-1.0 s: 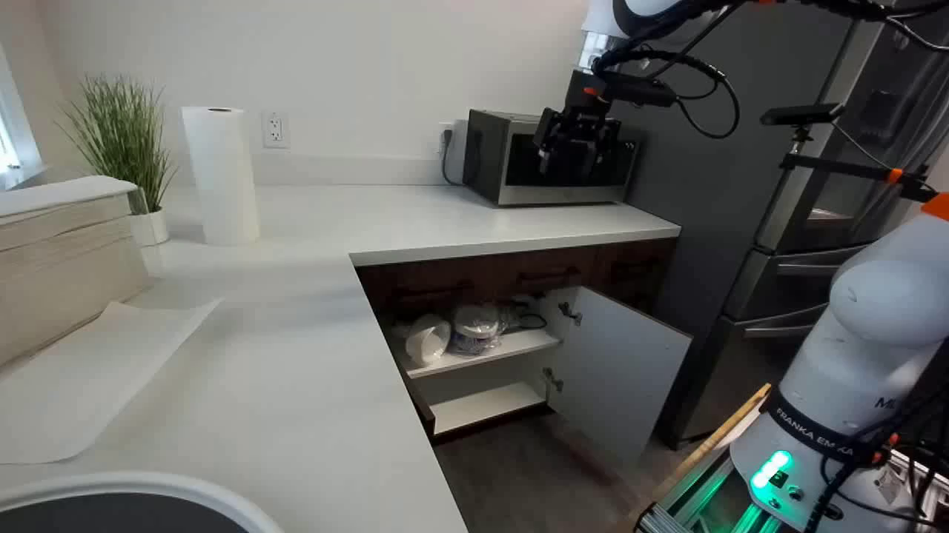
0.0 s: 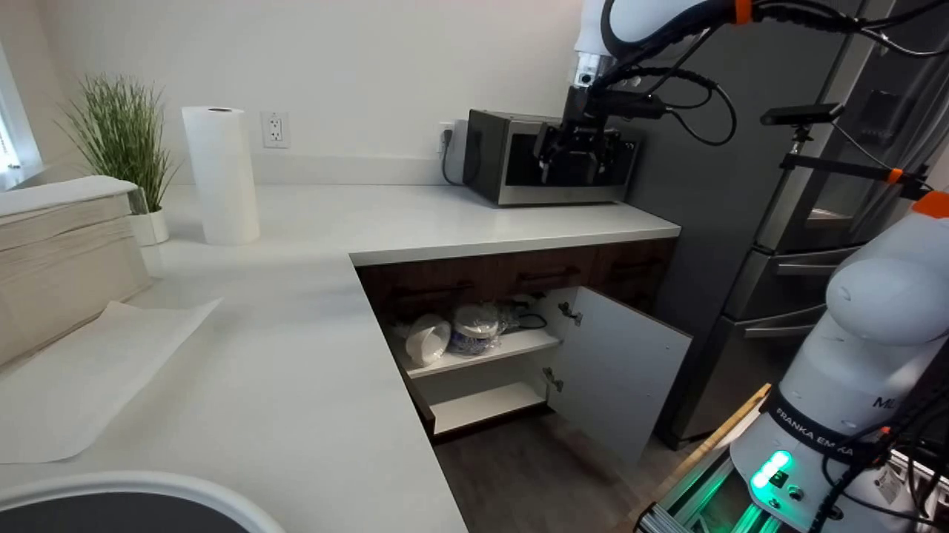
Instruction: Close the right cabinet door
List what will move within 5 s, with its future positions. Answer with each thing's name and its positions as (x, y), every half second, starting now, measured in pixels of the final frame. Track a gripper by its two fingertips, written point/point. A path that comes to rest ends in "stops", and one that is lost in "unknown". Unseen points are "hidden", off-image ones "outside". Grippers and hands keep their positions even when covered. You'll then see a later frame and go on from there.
gripper: (590, 183)/(548, 182) (589, 218)/(551, 215) (602, 229)/(571, 221) (629, 239)/(601, 231) (627, 239)/(600, 230) (643, 254)/(618, 244) (649, 280)/(635, 275) (645, 299)/(645, 299) (654, 311)/(653, 311) (658, 316)/(658, 316) (651, 321)/(651, 320)

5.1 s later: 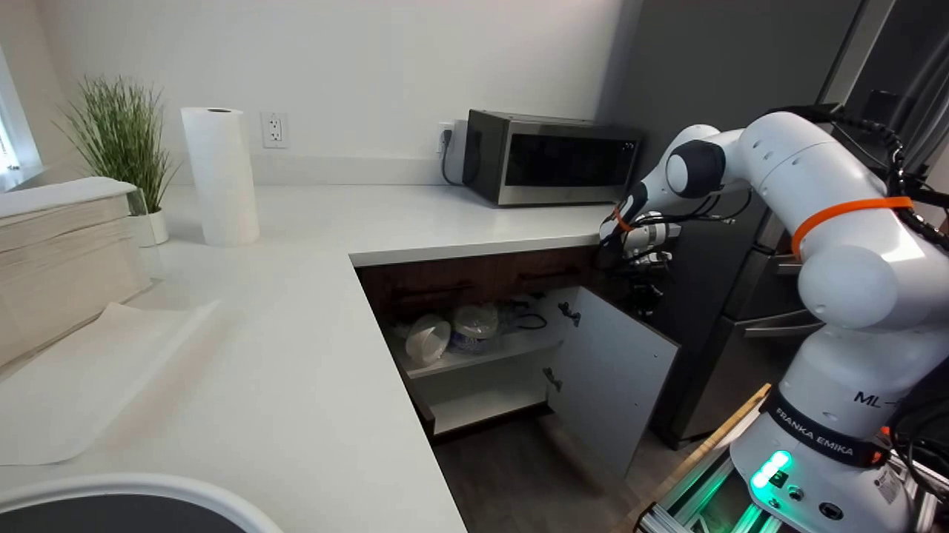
cabinet door, dark brown outside and white inside: (608, 378) (592, 383) (576, 383) (561, 381) (552, 378) (545, 374) (537, 369) (529, 362) (523, 357) stops
gripper: (649, 321)/(649, 321) (630, 327)/(630, 327) (608, 332)/(608, 332) (586, 330)/(586, 330) (578, 327)/(578, 327) (566, 324)/(566, 324) (563, 325)/(563, 325) (536, 322)/(536, 322) (529, 326)/(529, 326) (545, 311)/(542, 305) (575, 280)/(556, 266)

